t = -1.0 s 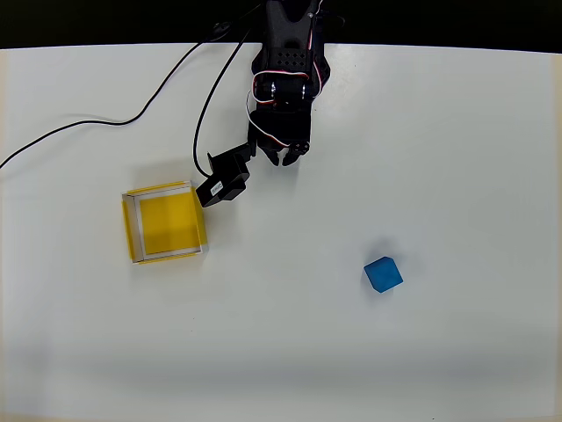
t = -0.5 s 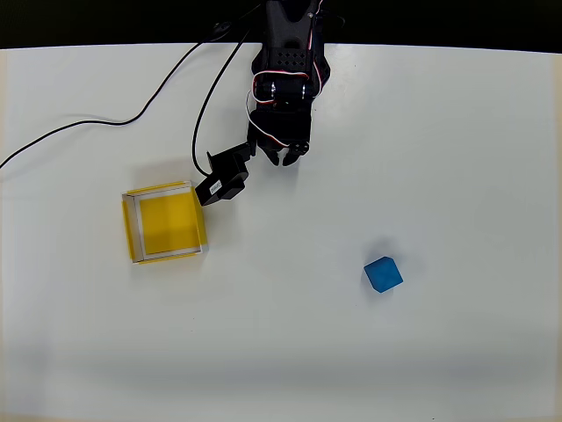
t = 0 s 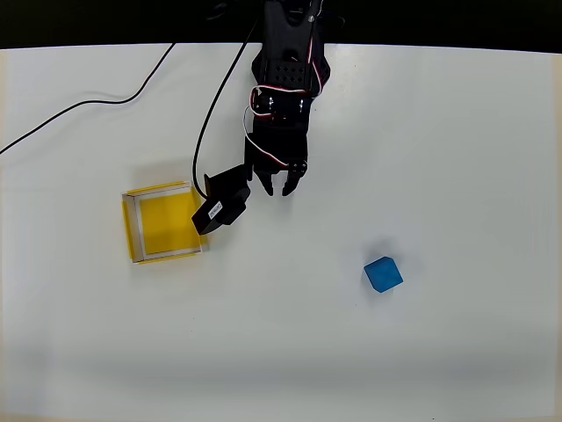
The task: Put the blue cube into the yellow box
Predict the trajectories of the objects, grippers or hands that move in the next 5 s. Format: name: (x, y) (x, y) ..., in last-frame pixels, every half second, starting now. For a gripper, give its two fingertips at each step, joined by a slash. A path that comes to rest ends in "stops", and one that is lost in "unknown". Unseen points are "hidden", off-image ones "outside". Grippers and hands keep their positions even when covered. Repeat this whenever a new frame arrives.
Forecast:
blue cube: (384, 274) (384, 274) (384, 274) (384, 274) (384, 274) (385, 274) (373, 279) (318, 295) (183, 256) (125, 211) (136, 224)
gripper: (273, 194)/(278, 194) (293, 254)/(334, 252) (338, 277)/(386, 264) (363, 287)/(409, 270) (366, 288)/(409, 273) (375, 287)/(404, 276) (367, 288)/(387, 279) (303, 304)/(327, 300) (169, 260)/(193, 271) (111, 207)/(130, 225) (125, 220)/(143, 236)

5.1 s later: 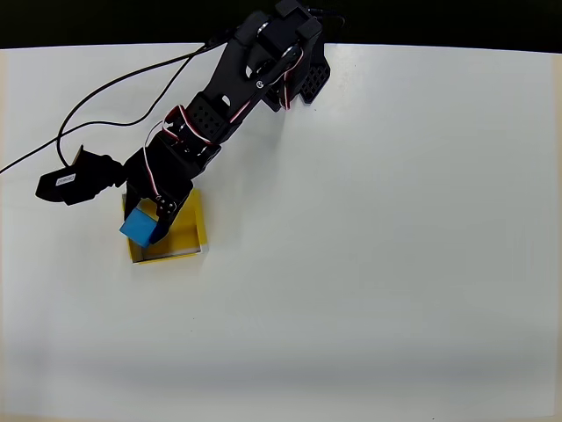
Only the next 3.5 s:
blue cube: (139, 227) (151, 224) (164, 231) stops
gripper: (127, 226)/(146, 241) (141, 220)/(159, 235) (149, 222)/(175, 242) (183, 237)/(186, 239) (276, 204)/(276, 204) (281, 173)/(281, 173) (281, 164)/(281, 164) (281, 164)/(281, 164)

